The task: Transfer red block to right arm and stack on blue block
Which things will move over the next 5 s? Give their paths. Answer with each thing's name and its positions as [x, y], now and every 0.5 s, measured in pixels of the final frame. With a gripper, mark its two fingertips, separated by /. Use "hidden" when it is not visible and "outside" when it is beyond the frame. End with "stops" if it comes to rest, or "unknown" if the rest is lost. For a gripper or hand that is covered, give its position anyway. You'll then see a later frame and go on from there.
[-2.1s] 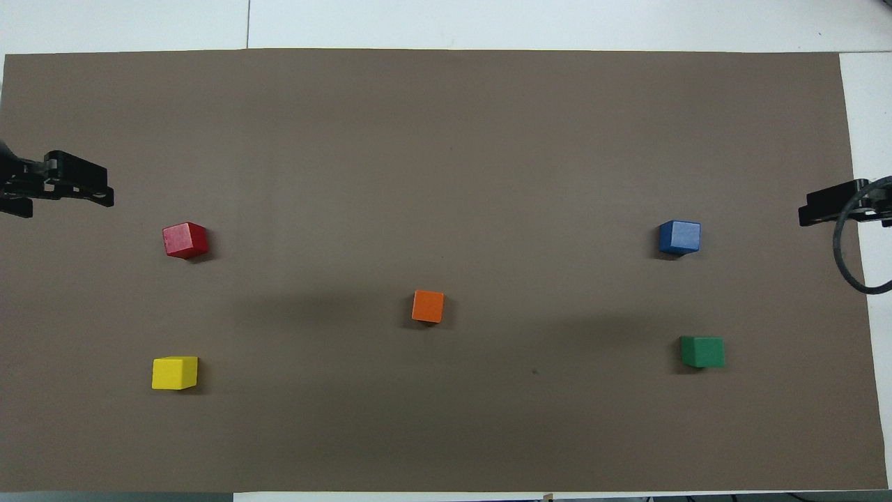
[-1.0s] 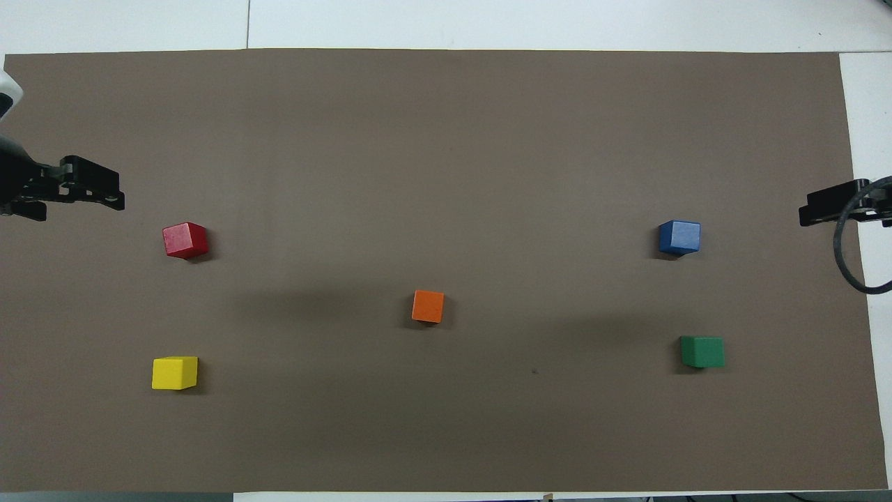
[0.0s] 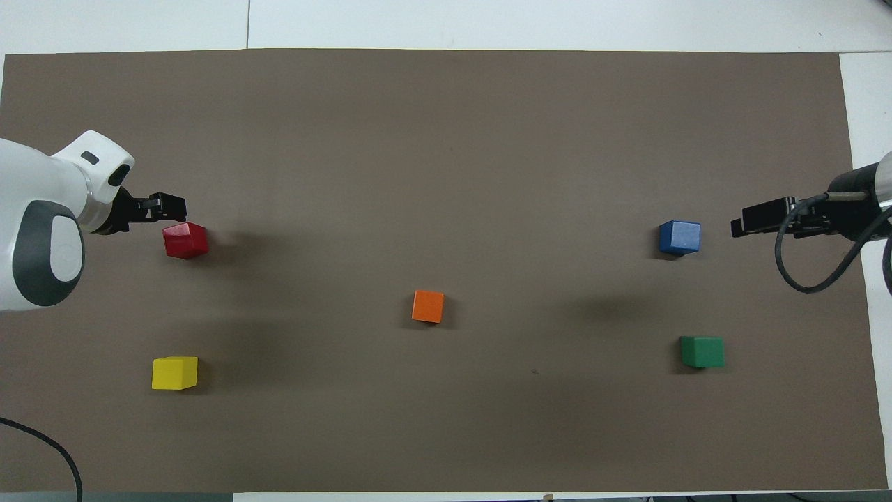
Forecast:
red block: [185, 240] [185, 240] [185, 240] [189, 242] [217, 235] [305, 221] [348, 192] [358, 223] [384, 234] [395, 235] [395, 231]
robot's left gripper: [178, 214]/[125, 224] [199, 223]/[149, 232] [200, 233]/[167, 239] [204, 229]/[173, 240] [236, 215]/[208, 246] [326, 201]/[312, 242] [358, 175]/[358, 221] [361, 205]/[365, 250] [391, 216]/[395, 261] [398, 211]/[403, 256] [396, 205]/[403, 249]
robot's right gripper: [788, 231]/[732, 229] [697, 242]/[668, 236] [629, 236]/[616, 228] [553, 222]/[549, 213] [500, 218]/[514, 206] [466, 245]/[486, 232] [425, 256]/[460, 242] [410, 249]/[457, 233] [381, 224]/[427, 211] [376, 216]/[424, 204] [364, 219]/[417, 207]

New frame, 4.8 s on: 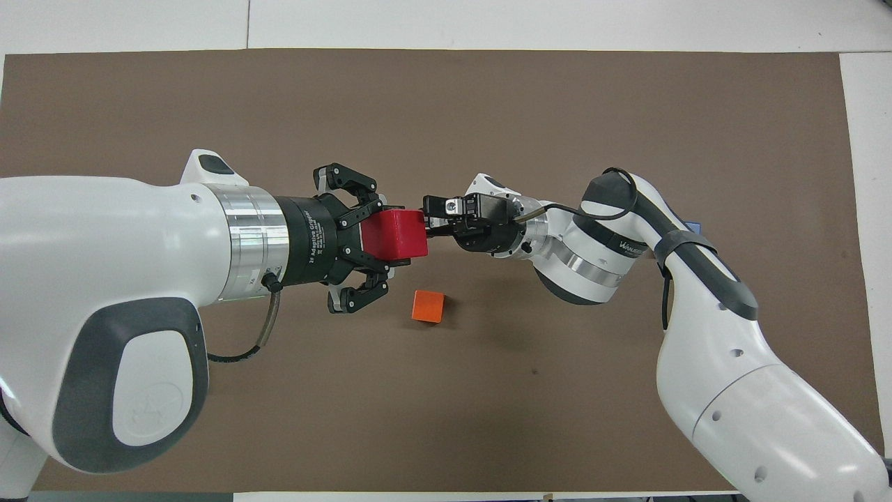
red block: [396, 234] [393, 226] [398, 226] [399, 226] [401, 220] [410, 206] [448, 206] [489, 216] [567, 242] [642, 248] [684, 230]
robot's left gripper: [397, 210]/[403, 254] [395, 203]/[403, 247] [399, 203]/[407, 248] [400, 202]/[408, 247] [400, 197]/[410, 251] [377, 178]/[393, 257] [232, 146]/[248, 226] [166, 159]/[165, 233] [138, 181]/[105, 236] [111, 197]/[46, 221] [140, 213]/[72, 223]
robot's right gripper: [368, 215]/[419, 203] [366, 216]/[413, 206] [373, 211]/[404, 204] [374, 211]/[405, 203] [377, 205]/[408, 198] [384, 187]/[412, 179] [423, 182]/[440, 176] [490, 206]/[498, 205] [562, 231]/[556, 234] [654, 231]/[634, 236] [696, 210]/[664, 214]

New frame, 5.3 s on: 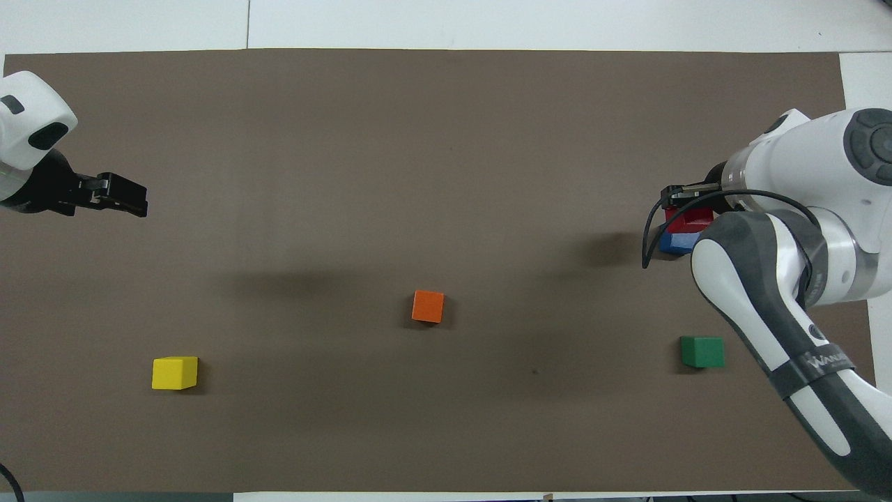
red block: [690, 216] [686, 230] [693, 236] stops
robot's left gripper: [138, 208]/[69, 208] [146, 194]/[76, 193] [147, 191]/[77, 193] [151, 200]/[80, 201] [132, 201]/[58, 204] stops
robot's right gripper: [703, 199]/[670, 201] [697, 212]/[665, 215] [706, 220]/[675, 223] [710, 221]/[679, 222] [726, 221]/[675, 221] [738, 208]/[682, 208] [780, 184]/[713, 185] [853, 197]/[773, 202] [870, 206]/[796, 203] [845, 195]/[770, 198] [862, 205]/[785, 206]

